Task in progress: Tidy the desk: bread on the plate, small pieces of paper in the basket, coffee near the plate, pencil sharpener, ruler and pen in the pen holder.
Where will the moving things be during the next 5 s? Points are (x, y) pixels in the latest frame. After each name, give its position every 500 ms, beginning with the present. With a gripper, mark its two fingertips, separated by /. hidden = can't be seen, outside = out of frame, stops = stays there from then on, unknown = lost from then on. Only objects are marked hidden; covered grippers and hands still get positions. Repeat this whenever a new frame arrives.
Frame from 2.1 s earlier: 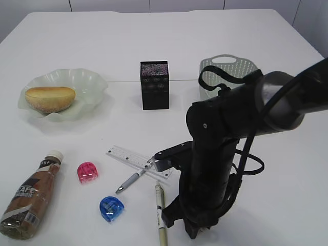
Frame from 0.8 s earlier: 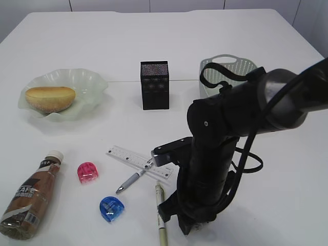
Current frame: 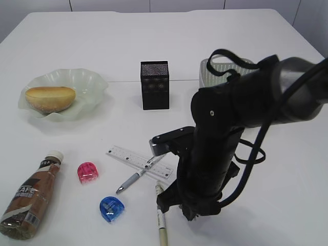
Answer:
robot's left gripper: outside outside outside outside outside outside outside/(25, 138) (16, 167)/(46, 167) (32, 180)/(61, 181) (40, 189)/(60, 189) (37, 188)/(53, 189)
robot's right gripper: (188, 220)/(193, 217) (189, 136)/(193, 134) (227, 65)/(232, 65) (210, 70)/(231, 67) (232, 75)/(257, 70) (242, 97)/(269, 92) (271, 163)/(300, 154) (271, 163)/(300, 154) (270, 162)/(299, 154) (268, 160)/(297, 152) (269, 158)/(298, 150)

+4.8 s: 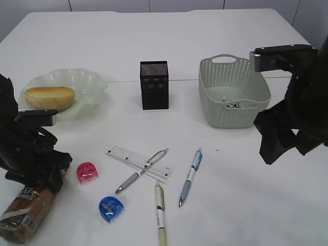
brown coffee bottle: (32, 203) (26, 205) (18, 167) (4, 148) (12, 129) (28, 142) (48, 139) (50, 140) (52, 141) (53, 140) (48, 123)
robot's left gripper: (41, 188)/(58, 188) (33, 188)/(48, 190) (21, 150)/(37, 153) outside/(11, 129) outside/(17, 95) (25, 124)/(41, 125) (47, 128)/(61, 130) (54, 129)/(68, 131) (52, 126)/(66, 128) (54, 125)/(68, 128) (48, 104)/(63, 107)
robot's right gripper: (268, 159)/(297, 151) (270, 158)/(298, 150) (269, 157)/(297, 149) (269, 157)/(297, 149) (267, 155)/(296, 147) (270, 151)/(298, 142) (268, 147)/(296, 138) stops

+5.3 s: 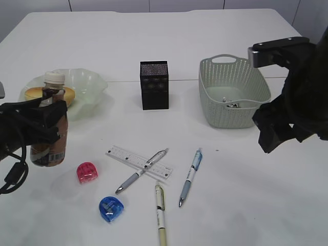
brown coffee bottle: (51, 122) (59, 94) (79, 84) (92, 94) (99, 107) (97, 109) (98, 110) (98, 109) (96, 109) (94, 109) (86, 118)
robot's left gripper: (52, 105)/(66, 107) (59, 78)/(74, 81) (79, 68)/(92, 71) (99, 91)/(110, 94) (103, 95)/(114, 99) (101, 100)/(111, 104) (99, 100)/(111, 105) (98, 99)/(111, 104) (97, 99)/(112, 105) (95, 100)/(111, 107) (93, 95)/(112, 105)
robot's right gripper: (267, 147)/(294, 138) (266, 146)/(294, 137) (266, 145)/(293, 136) (265, 143)/(292, 134) stops

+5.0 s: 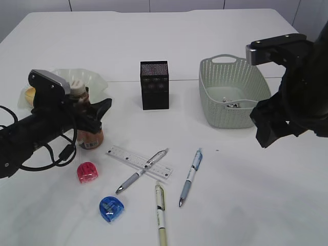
robot's left gripper: (93, 95)/(112, 105) (90, 81)/(110, 91) (78, 43)/(101, 54) (20, 11)/(48, 15) outside/(18, 68) outside outside outside outside outside outside
robot's right gripper: (264, 142)/(291, 132) (264, 141)/(291, 132) (263, 140)/(290, 130) (262, 138)/(288, 129) (261, 142)/(288, 133) (221, 131)/(249, 121) (144, 112)/(174, 104) (87, 119)/(117, 111) (70, 144)/(99, 135) (70, 167)/(98, 156) (70, 173)/(96, 161)

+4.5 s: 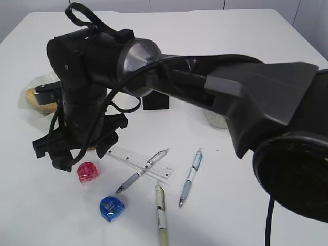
pink pencil sharpener: (88, 172) (88, 172) (88, 172) (88, 172) (88, 172) (88, 172) (89, 172) (89, 172) (90, 167) (98, 132) (146, 75)
robot's right gripper: (70, 166)/(97, 155) (70, 173)/(96, 161) (70, 175)/(95, 164) (71, 172)/(95, 161) (75, 173)/(97, 162) (76, 176)/(96, 167) (78, 176)/(93, 168) (81, 181)/(96, 173) (80, 173)/(96, 165) (81, 136)/(98, 128) (142, 74)/(157, 71)

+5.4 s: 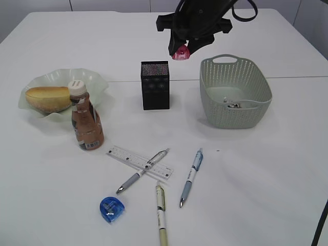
pink pencil sharpener: (180, 52) (164, 55) (159, 57) (153, 59) (149, 60) hidden hidden hidden hidden hidden hidden
robot's right gripper: (174, 53)/(187, 52) (160, 52)/(172, 53) (150, 49)/(162, 51) (146, 56)/(157, 60) (146, 53)/(156, 57) (147, 52)/(157, 55) (147, 52)/(160, 56) (147, 53)/(160, 57) (154, 69)/(169, 72) (146, 30)/(164, 30) (122, 78)/(144, 72)

